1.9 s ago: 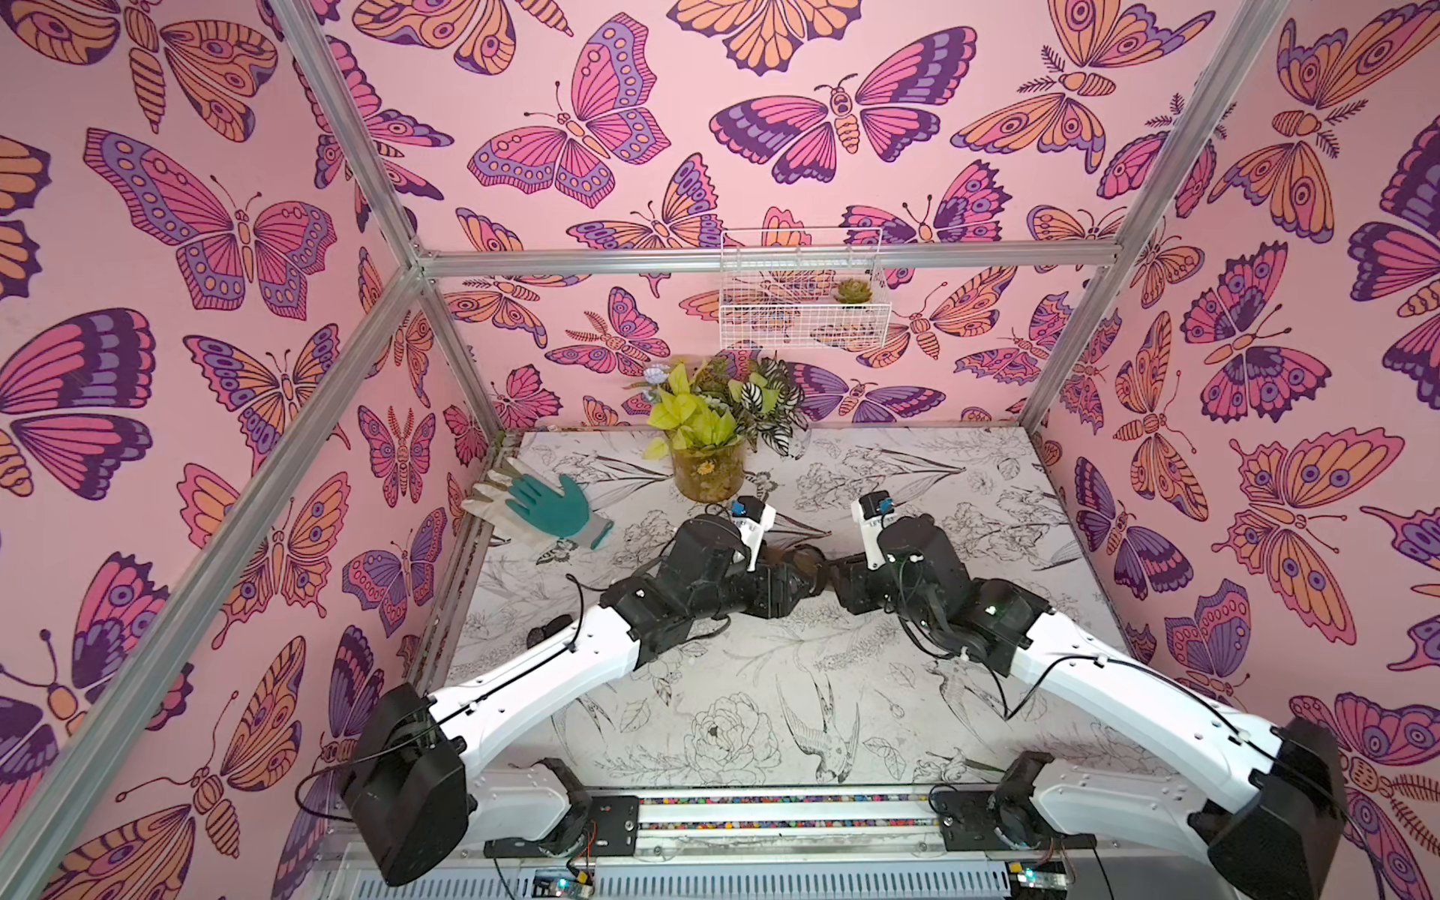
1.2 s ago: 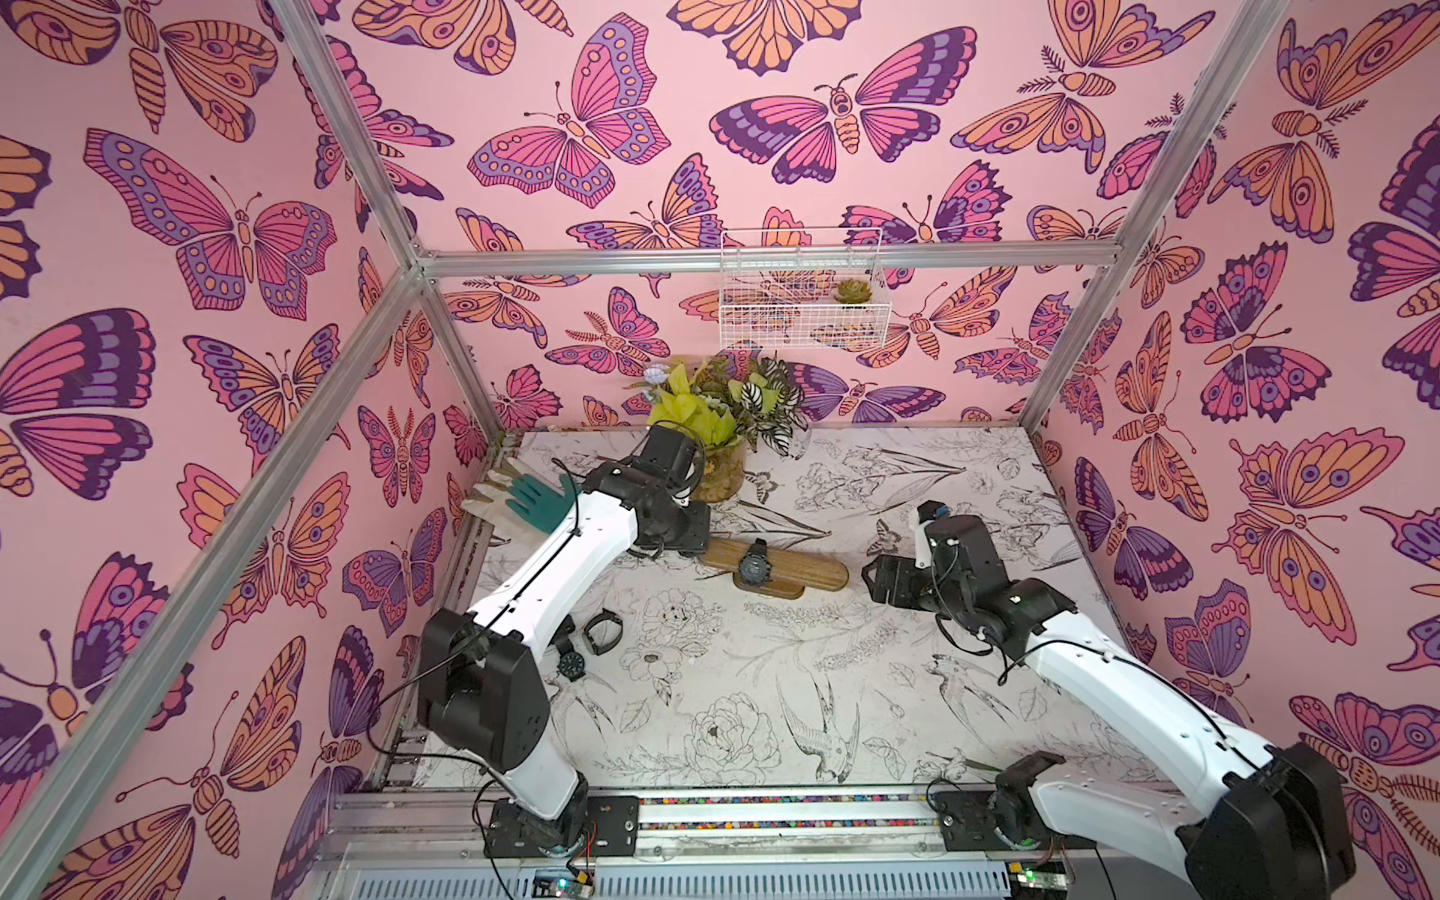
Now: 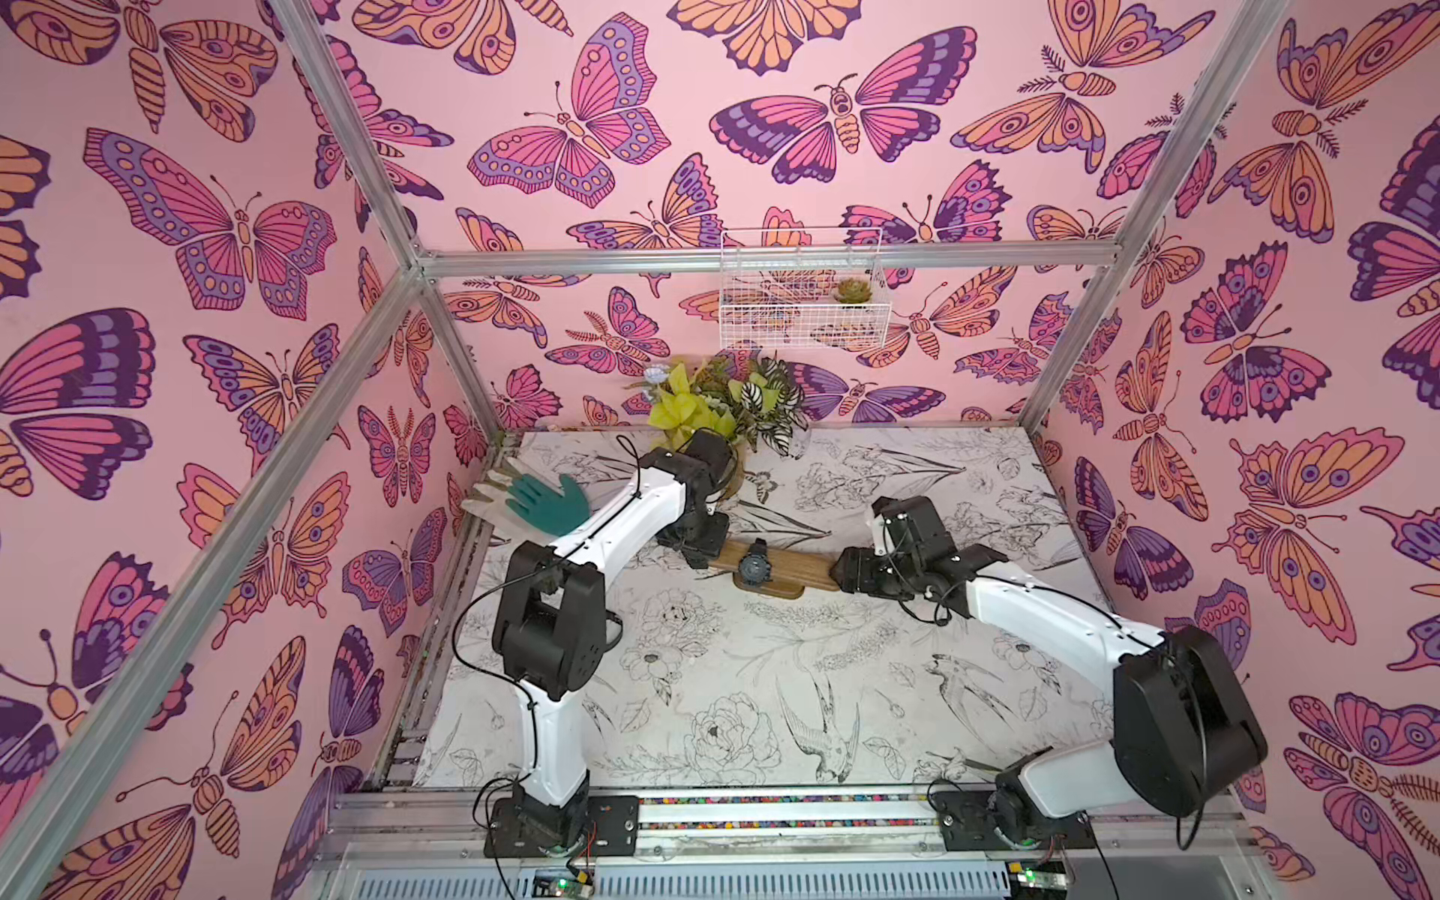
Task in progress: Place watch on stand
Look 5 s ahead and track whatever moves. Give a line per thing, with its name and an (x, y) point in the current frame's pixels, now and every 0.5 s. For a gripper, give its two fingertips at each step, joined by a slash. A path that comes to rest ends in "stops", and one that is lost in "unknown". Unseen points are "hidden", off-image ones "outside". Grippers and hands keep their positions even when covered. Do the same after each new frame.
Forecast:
robot's left gripper: (686, 546)/(716, 554) (699, 553)/(728, 563) (707, 557)/(736, 567) (706, 559)/(734, 569) (702, 556)/(740, 567) (696, 557)/(730, 562) (705, 566)/(733, 570) (670, 570)/(713, 574) (571, 631)/(609, 616) (583, 638)/(608, 626) (591, 640)/(609, 632)
robot's right gripper: (830, 572)/(863, 578) (823, 572)/(846, 576) (823, 567)/(844, 570) (824, 562)/(848, 565) (823, 563)/(855, 565) (826, 554)/(859, 556) (829, 555)/(861, 557) (834, 555)/(870, 557) (853, 592)/(889, 594) stops

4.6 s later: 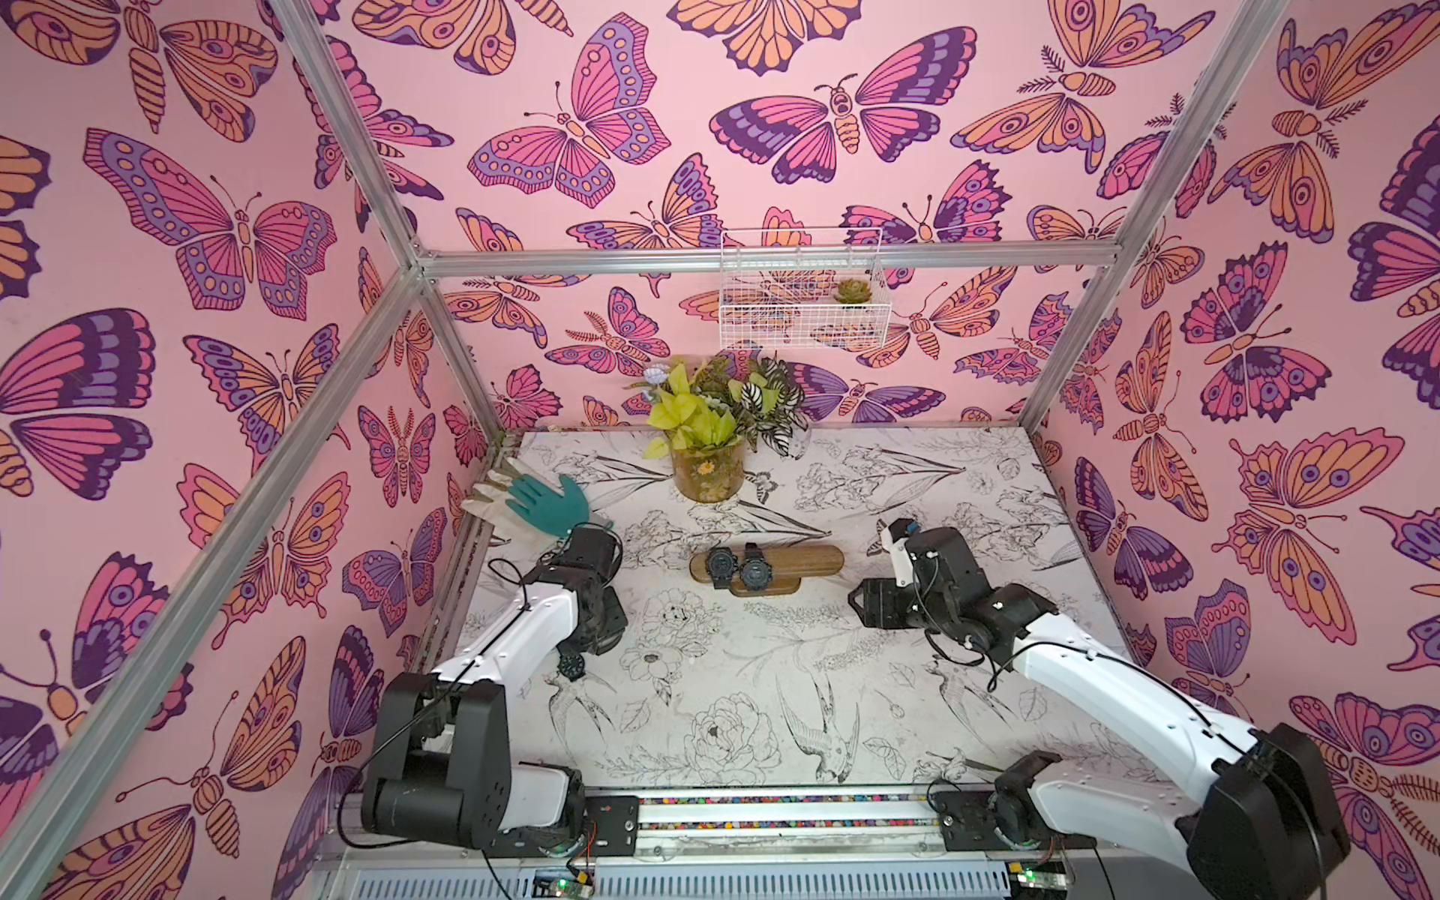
black sport watch: (603, 632) (608, 630) (646, 619) (737, 611) (790, 607) (796, 610) (806, 610) (811, 629) (809, 644) (815, 645) (821, 646)
robot's left gripper: (583, 638)/(608, 627) (595, 638)/(608, 632) (621, 625)/(626, 623) (696, 589)/(702, 590) (745, 599)/(750, 601) (754, 602)/(760, 604) (743, 600)/(783, 623) (774, 612)/(802, 640) (799, 627)/(815, 644) (810, 631)/(817, 638) (815, 626)/(816, 627)
robot's right gripper: (849, 599)/(885, 599) (849, 603)/(885, 603) (839, 610)/(874, 608) (784, 603)/(811, 596) (778, 606)/(796, 602) (789, 606)/(790, 606) (815, 591)/(818, 590) (819, 599)/(821, 597) (807, 616)/(809, 613) stops

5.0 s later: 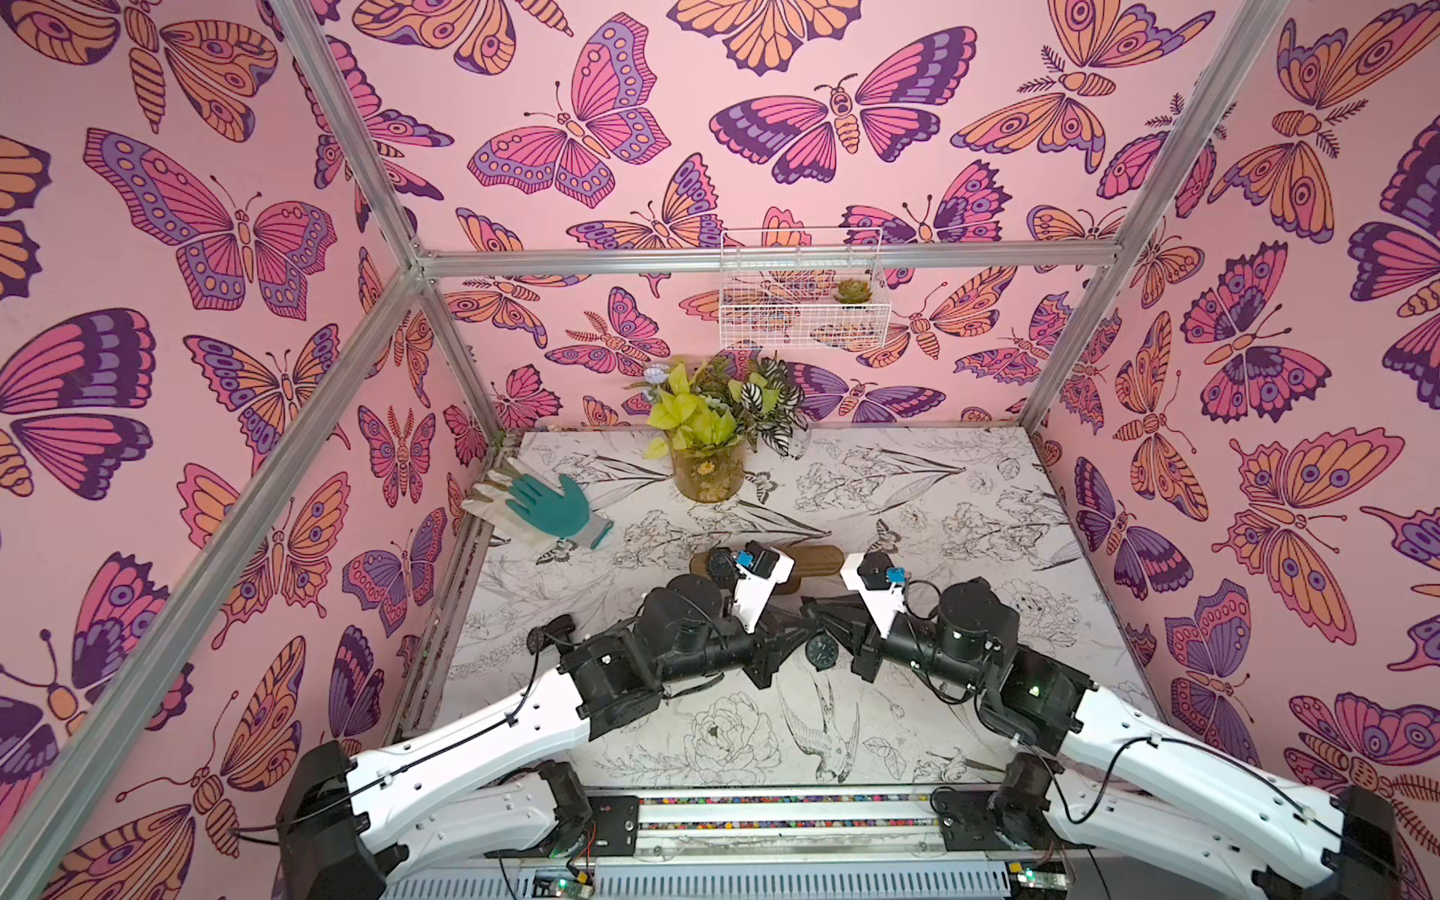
black sport watch: (821, 646) (796, 610) (788, 597) (792, 592) (795, 590) (796, 589) (818, 580) (865, 552) (853, 558) (845, 558) (840, 558)
robot's left gripper: (815, 626)/(816, 627) (805, 610)/(806, 611) (793, 593)/(795, 594) (801, 594)/(802, 594) (808, 598)/(809, 599) (808, 597)/(809, 597) (777, 588)/(808, 598) (670, 568)/(711, 558) (671, 571)/(696, 560) (689, 565)/(706, 559) (698, 566)/(711, 561)
robot's right gripper: (804, 607)/(806, 605) (812, 602)/(833, 583) (805, 640)/(828, 610) (793, 629)/(820, 593) (790, 620)/(810, 594) (795, 618)/(812, 596) (818, 591)/(838, 578) (855, 549)/(878, 548) (840, 556)/(862, 555) (829, 559)/(851, 559) (828, 561)/(850, 559)

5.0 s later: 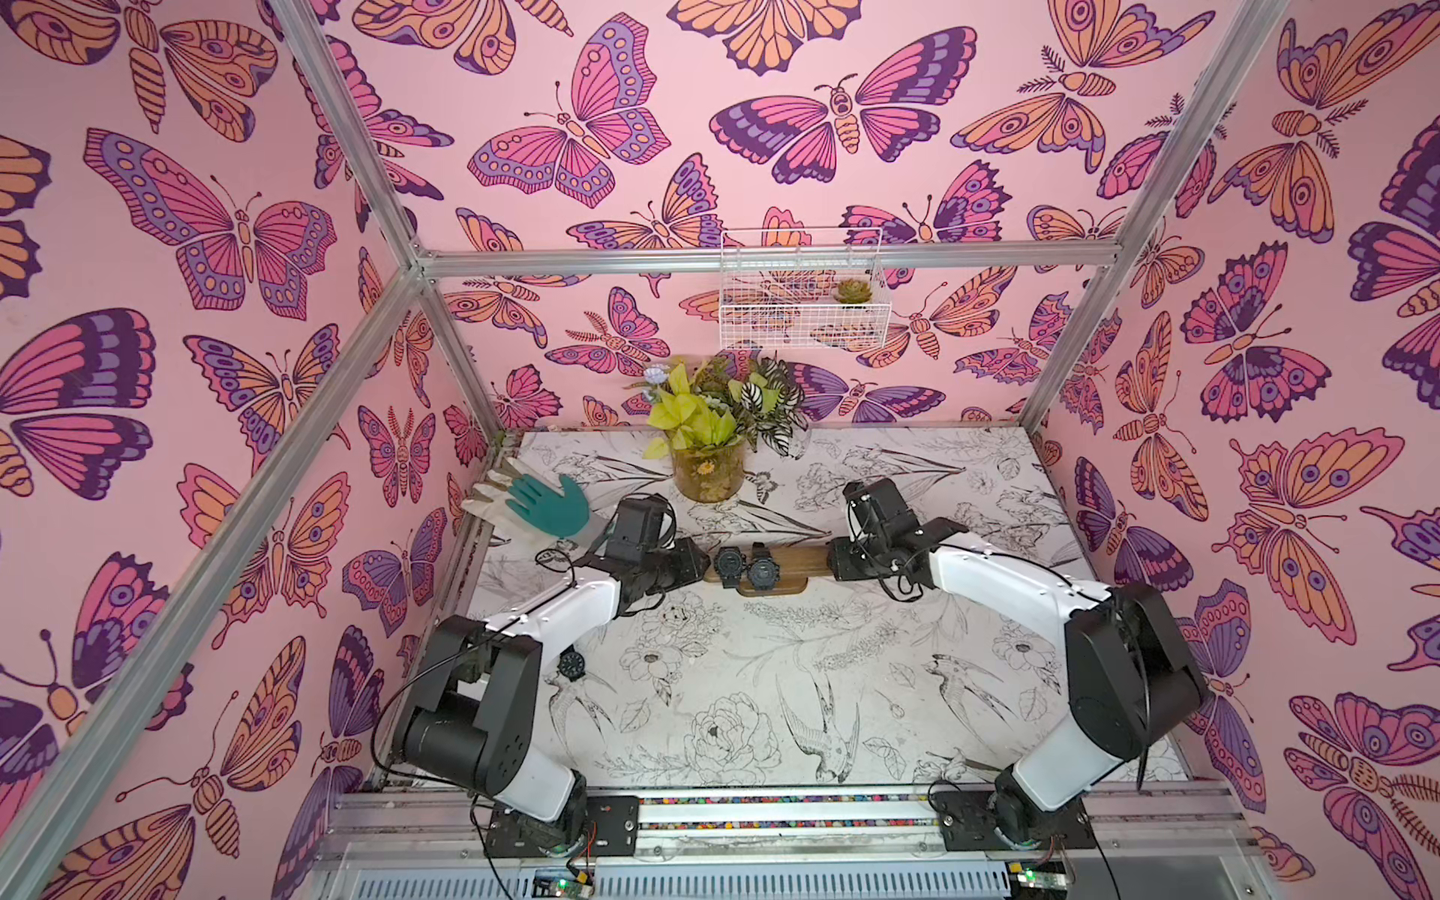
black sport watch: (839, 558) (835, 556) (827, 556) (829, 556) (821, 558) (813, 557) (804, 556) (798, 556) stops
robot's left gripper: (698, 566)/(711, 561) (698, 566)/(710, 562) (699, 567)/(712, 562) (701, 567)/(713, 563) (705, 569)/(717, 565) (705, 569)/(717, 565) (705, 569)/(717, 565) (705, 567)/(717, 563) (704, 566)/(718, 562) (636, 569)/(673, 556) (546, 656)/(584, 629)
robot's right gripper: (828, 561)/(850, 559) (825, 558)/(847, 556) (815, 560)/(850, 557) (822, 558)/(852, 555) (814, 560)/(841, 555) (790, 565)/(813, 558) (795, 558)/(815, 554) (793, 555)/(814, 551) (787, 556)/(806, 553) (833, 560)/(864, 555) (843, 608)/(872, 603)

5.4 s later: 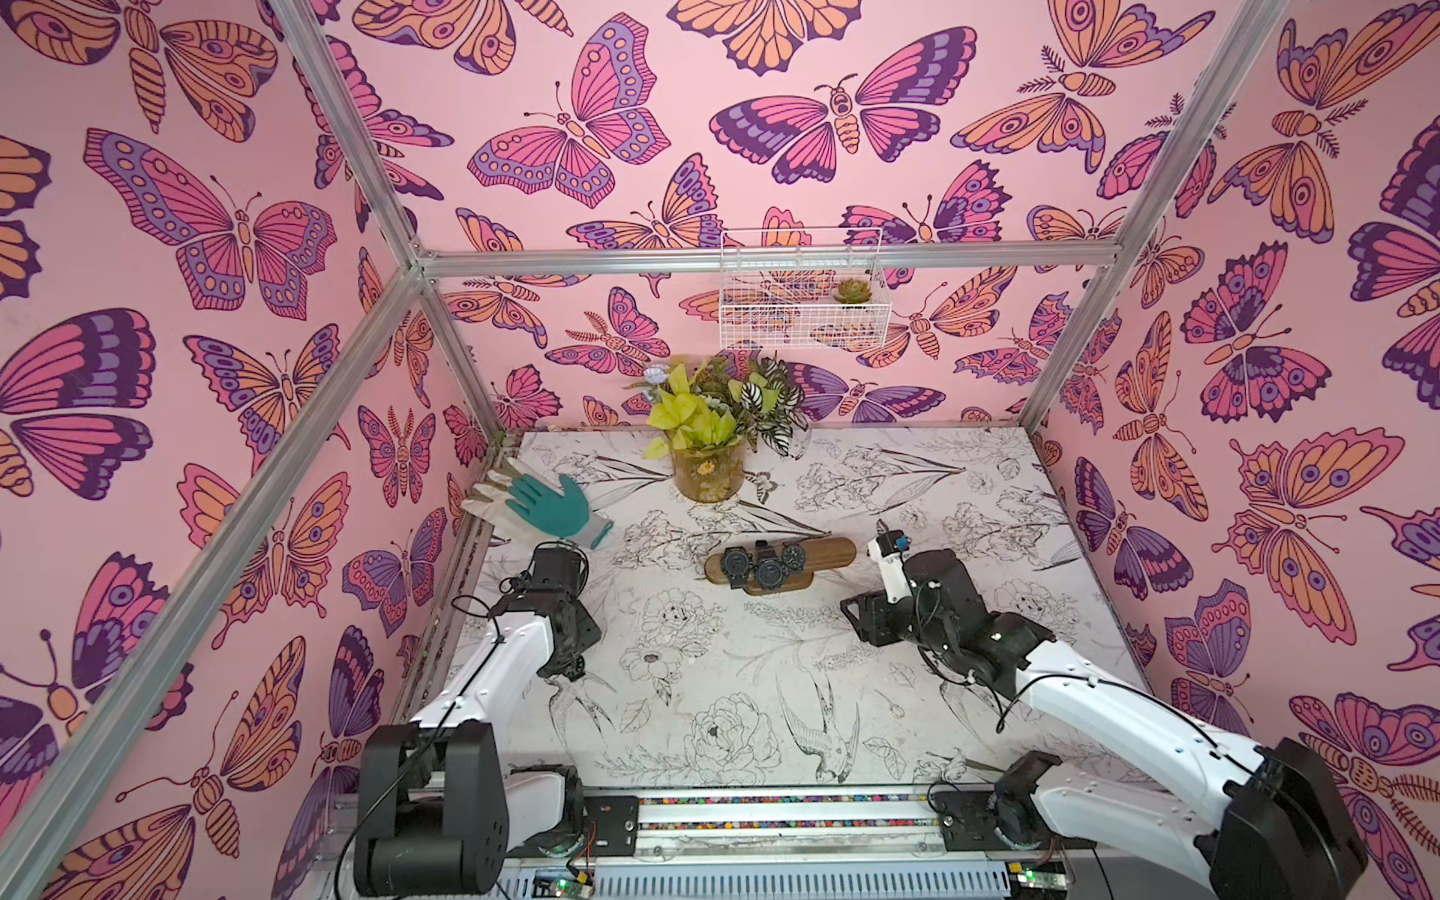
small black watch: (572, 661) (572, 661) (572, 661) (579, 649) (639, 612) (738, 595) (771, 597) (790, 597) (801, 596) stops
robot's left gripper: (553, 657)/(580, 637) (558, 654)/(578, 640) (555, 652)/(575, 639) (567, 635)/(571, 631) (631, 604)/(634, 603) (736, 586)/(738, 586) (777, 591)/(779, 592) (783, 592)/(786, 593) (792, 591)/(795, 592) (778, 588)/(803, 596) (780, 586)/(801, 594)
robot's right gripper: (841, 605)/(868, 600) (840, 604)/(867, 599) (840, 606)/(867, 601) (839, 607)/(866, 603) (810, 612)/(833, 608) (782, 611)/(804, 609) (783, 601)/(799, 599) (791, 589)/(807, 586) (796, 594)/(803, 593) (812, 584)/(813, 584) (815, 585)/(816, 585)

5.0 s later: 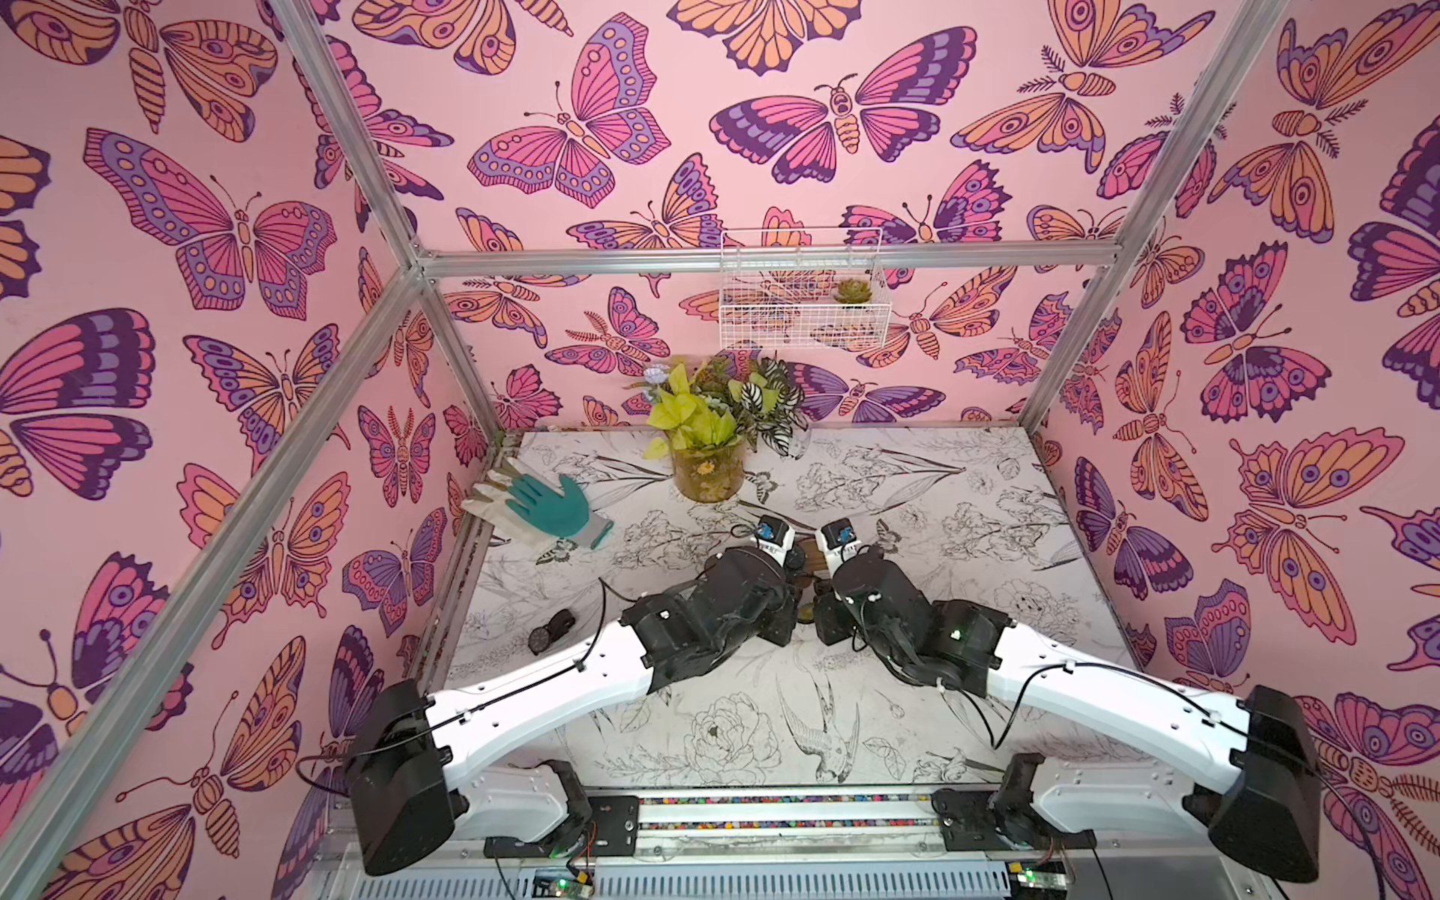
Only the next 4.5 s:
small black watch: (806, 598) (806, 600) (788, 597) (772, 582) (774, 574) (782, 574) stops
robot's left gripper: (780, 586)/(801, 594) (781, 596)/(791, 600) (779, 591)/(781, 591) (760, 562)/(761, 562) (779, 561)/(780, 561) (784, 566)/(785, 566) (786, 569)/(787, 569) stops
robot's right gripper: (815, 585)/(816, 585) (814, 587)/(815, 587) (801, 593)/(817, 585) (807, 610)/(835, 590) (791, 595)/(811, 575) (787, 596)/(804, 577) (781, 601)/(799, 579) (781, 596)/(801, 574) stops

